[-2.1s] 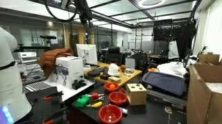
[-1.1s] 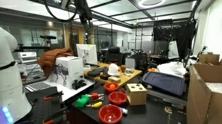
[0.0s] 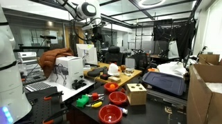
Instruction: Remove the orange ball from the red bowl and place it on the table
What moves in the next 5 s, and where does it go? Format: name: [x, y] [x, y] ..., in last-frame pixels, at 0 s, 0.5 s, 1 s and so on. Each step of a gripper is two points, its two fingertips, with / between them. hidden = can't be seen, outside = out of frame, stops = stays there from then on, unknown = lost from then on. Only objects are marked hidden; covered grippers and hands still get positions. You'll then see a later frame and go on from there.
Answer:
gripper: [102, 47]/[96, 47] [104, 57]/[97, 56] [108, 65]/[101, 64] [115, 68]/[107, 68] [117, 71]/[109, 70] [114, 75]/[106, 74] [111, 79]/[104, 78] [113, 83]/[107, 81] [116, 85]/[110, 84] stops

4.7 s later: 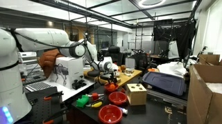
orange ball: [112, 87] [112, 87] [112, 87] [112, 84] [111, 76] [109, 72] [108, 74] [107, 82] [102, 90] [97, 94] [92, 97]
gripper: [115, 85]/[110, 83] [115, 86]/[110, 85] [112, 87]/[111, 87] [112, 86]/[110, 85] [111, 75]/[109, 75] [110, 71]/[108, 70] [109, 72]/[107, 72] [108, 81]/[106, 80] [104, 91]/[101, 90] [101, 93]/[98, 93] [94, 97]/[91, 96]

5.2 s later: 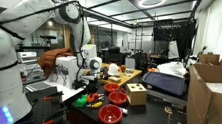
gripper: [91, 97]/[89, 97] [91, 97]/[89, 96] [94, 98]/[92, 97] [95, 98]/[92, 98] [98, 97]/[91, 96] [102, 94]/[93, 93] [106, 87]/[98, 86] [110, 75]/[101, 74] [114, 63]/[105, 63] [120, 55]/[109, 55] [126, 47]/[115, 48]

